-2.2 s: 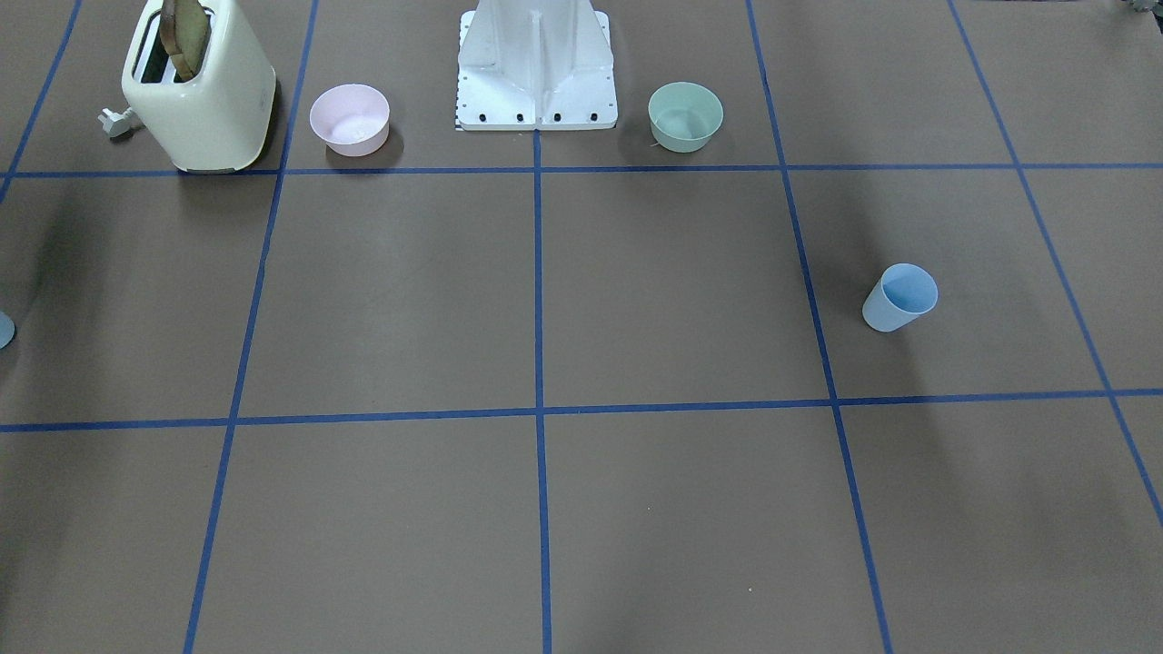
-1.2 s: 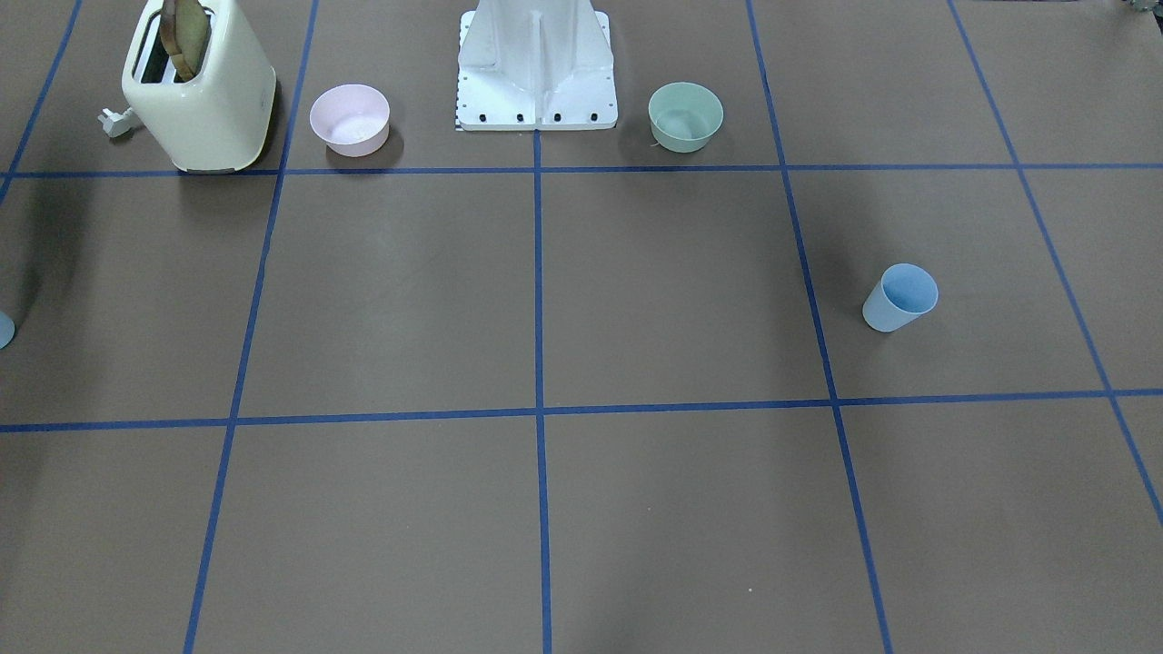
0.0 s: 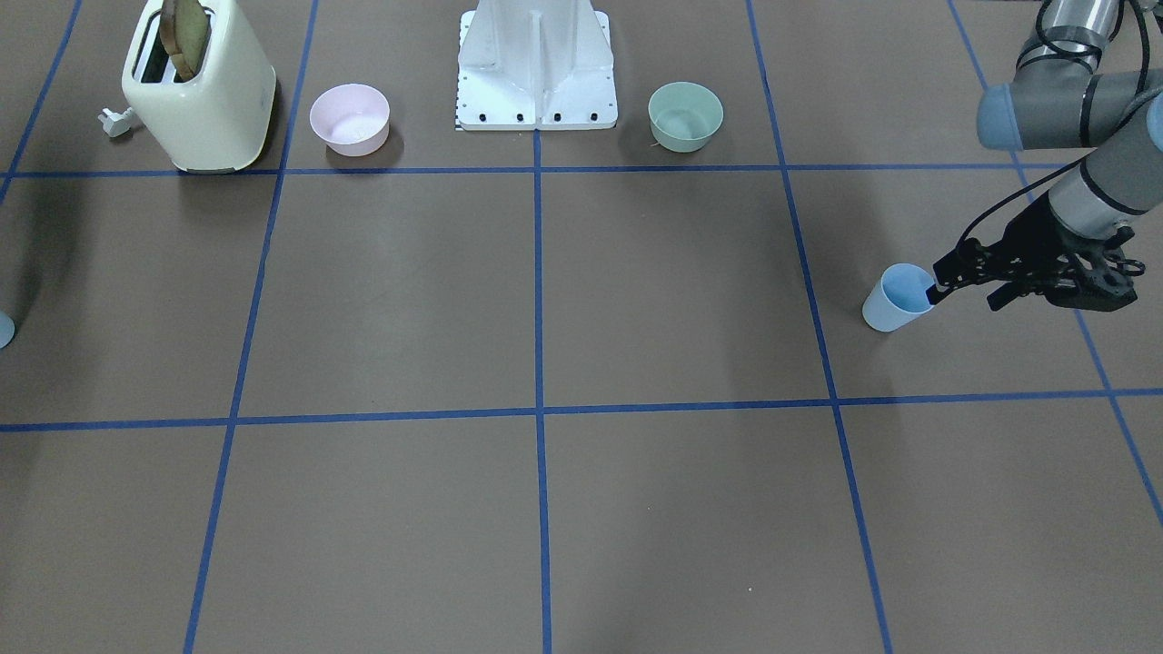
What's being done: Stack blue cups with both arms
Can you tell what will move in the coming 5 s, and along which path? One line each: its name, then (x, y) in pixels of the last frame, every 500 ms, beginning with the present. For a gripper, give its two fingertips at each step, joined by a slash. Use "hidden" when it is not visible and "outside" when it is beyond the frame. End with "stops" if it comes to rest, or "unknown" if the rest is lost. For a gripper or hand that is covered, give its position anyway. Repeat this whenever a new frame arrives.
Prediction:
light blue cup: (899, 298) (899, 298) (899, 298) (890, 298) (871, 298) (831, 299) (751, 301) (670, 303) (627, 301) (605, 297) (584, 293)
robot's left gripper: (988, 306)/(931, 300) (970, 302)/(913, 295) (958, 296)/(903, 289) (938, 296)/(903, 291) (913, 295)/(911, 295) (860, 304)/(858, 304) (744, 296)/(742, 296) (677, 300)/(675, 300) (646, 296)/(644, 296) (613, 287)/(611, 287) (610, 287)/(608, 287)

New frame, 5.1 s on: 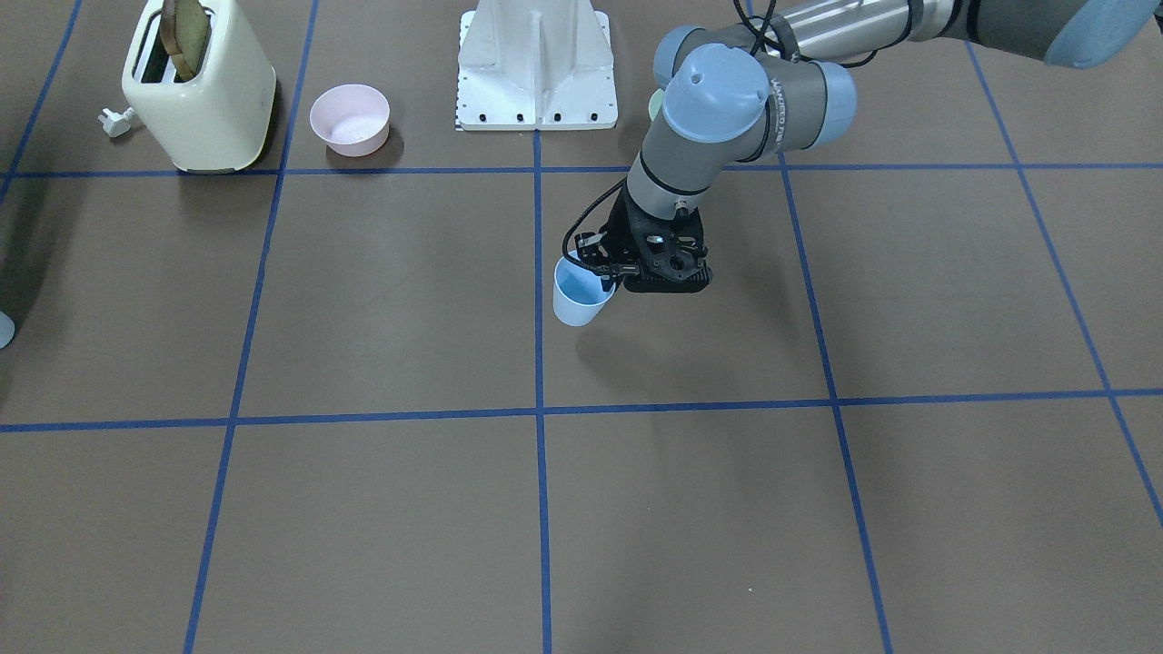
light blue cup: (581, 292) (569, 292) (556, 292) (547, 292) stops
light blue cup: (0, 325) (0, 325) (0, 325) (0, 326) (0, 329) (0, 332) (1, 337) (5, 350) (22, 362) (204, 324) (363, 292)
robot's left gripper: (610, 286)/(608, 286) (596, 282)/(594, 282) (580, 284)/(579, 284) (574, 286)/(572, 286) (588, 284)/(544, 281) (610, 266)/(547, 258) (673, 270)/(609, 259) (851, 316)/(786, 300) (1028, 353)/(960, 334) (1139, 367)/(1071, 346) outside/(1127, 329)
robot's right gripper: outside outside outside outside outside outside outside outside outside (125, 361)/(122, 360) (360, 299)/(357, 299)

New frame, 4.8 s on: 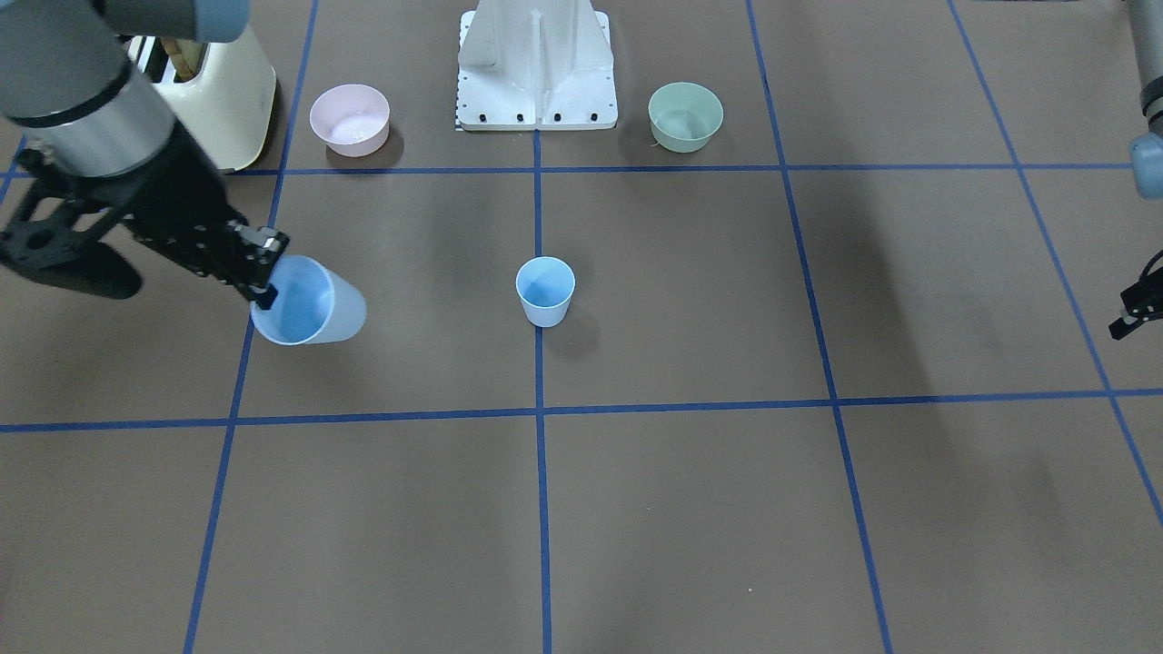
light blue cup: (307, 302) (437, 280) (507, 274) (541, 277) (548, 279) (543, 279) (542, 276) (543, 268) (543, 265) (543, 263) (547, 283)
robot's right gripper: (279, 321)/(276, 321) (423, 281)/(420, 281) (493, 275)/(490, 274) (527, 280)/(525, 280) (528, 277)/(526, 277) (516, 281)/(513, 281) (515, 280)/(512, 279) (515, 268)/(513, 268) (515, 263)/(513, 263) (518, 263)/(516, 263) (535, 269)/(485, 271)

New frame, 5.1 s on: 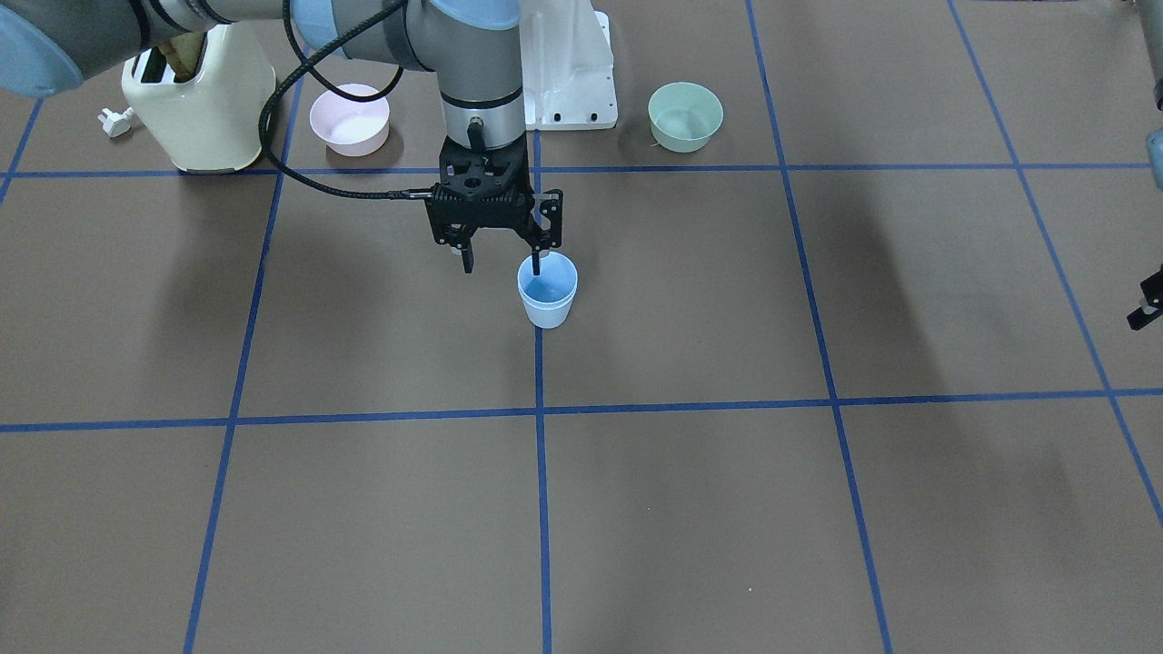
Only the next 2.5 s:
robot's right gripper: (535, 271)/(480, 273) (448, 330)/(360, 341) (125, 409)/(19, 431) outside outside outside

